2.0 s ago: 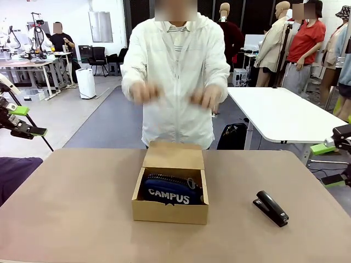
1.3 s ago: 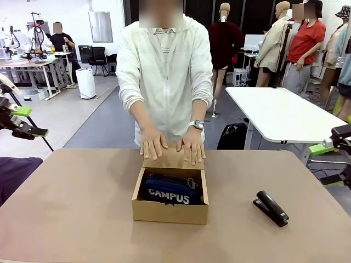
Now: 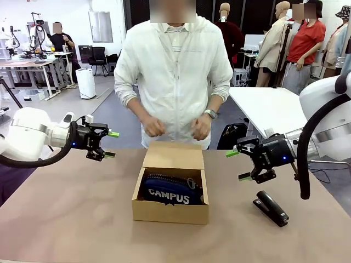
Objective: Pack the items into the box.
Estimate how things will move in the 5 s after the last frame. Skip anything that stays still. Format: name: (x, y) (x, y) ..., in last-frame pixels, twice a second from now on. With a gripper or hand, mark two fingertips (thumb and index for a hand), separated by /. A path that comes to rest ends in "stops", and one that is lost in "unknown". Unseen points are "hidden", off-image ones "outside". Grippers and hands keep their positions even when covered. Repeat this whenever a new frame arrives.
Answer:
cardboard box with hinged lid: (171, 184) (171, 184) (171, 184) (171, 184) (171, 184) (172, 183) (172, 179) (172, 175) stops
hand on the left: (165, 130)/(162, 133) (144, 150)/(140, 155) (145, 149)/(142, 154) stops
hand on the right: (192, 129)/(194, 136) (218, 150)/(221, 155) stops
robot's left gripper: (119, 137)/(116, 155) (139, 138)/(135, 156) (151, 139)/(146, 157) (157, 135)/(155, 153) (158, 137)/(156, 152) (157, 139)/(156, 150) (157, 132)/(155, 144) (156, 130)/(155, 140) (156, 131)/(155, 142) (156, 131)/(155, 141) (156, 130)/(156, 138)
robot's right gripper: (238, 177)/(226, 155) (224, 160)/(215, 140) (206, 166)/(198, 149) (197, 162)/(192, 143) (197, 163)/(194, 148) (196, 159)/(193, 147) (196, 152)/(194, 140) (200, 141)/(197, 129) (201, 142)/(198, 130) stops

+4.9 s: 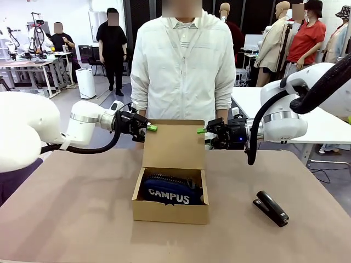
cardboard box with hinged lid: (172, 173) (172, 172) (172, 177) (171, 183) (171, 188) (171, 193) (171, 196) stops
robot's left gripper: (157, 130)/(156, 139) (149, 141)/(150, 146) (145, 149)/(150, 149) (147, 164)/(151, 159) (146, 164)/(150, 157) (145, 175)/(150, 167) (136, 171)/(143, 158) (113, 166)/(118, 150) (135, 162)/(138, 146) (153, 177)/(157, 163) (146, 187)/(153, 174)
robot's right gripper: (201, 142)/(198, 131) (195, 143)/(192, 134) (194, 147)/(191, 142) (193, 150)/(189, 146) (193, 164)/(192, 164) (195, 170)/(195, 172) (204, 171)/(203, 174) (226, 164)/(225, 166) (199, 163)/(193, 167) (194, 171)/(184, 180) (192, 178)/(182, 188)

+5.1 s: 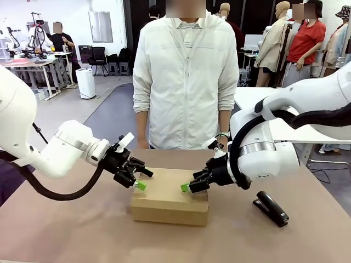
hand on the left: (149, 148)/(146, 155) (150, 148)/(147, 155) (152, 148)/(148, 154) (156, 146)/(153, 152) (160, 145)/(158, 149) (159, 159)/(156, 164) (157, 177)/(153, 183) (154, 196)/(150, 202) (161, 187)/(150, 201) (152, 148)/(149, 155) (144, 150)/(140, 155)
hand on the right: (218, 150)/(220, 156) (219, 150)/(221, 156) (217, 150)/(219, 156) (204, 147)/(205, 153) (191, 144)/(191, 150) (185, 157)/(187, 165) (182, 175)/(185, 186) (179, 193)/(184, 207) (177, 188)/(188, 204) (199, 151)/(203, 161) (210, 151)/(212, 157)
robot's left gripper: (146, 188)/(153, 175) (146, 182)/(152, 170) (136, 148)/(138, 149) (82, 127)/(87, 145) (65, 129)/(69, 150) (68, 126)/(72, 148) stops
robot's right gripper: (192, 178)/(182, 188) (191, 175)/(181, 183) (210, 154)/(203, 146) (257, 167)/(255, 144) (274, 166)/(275, 142) (270, 167)/(270, 142) stops

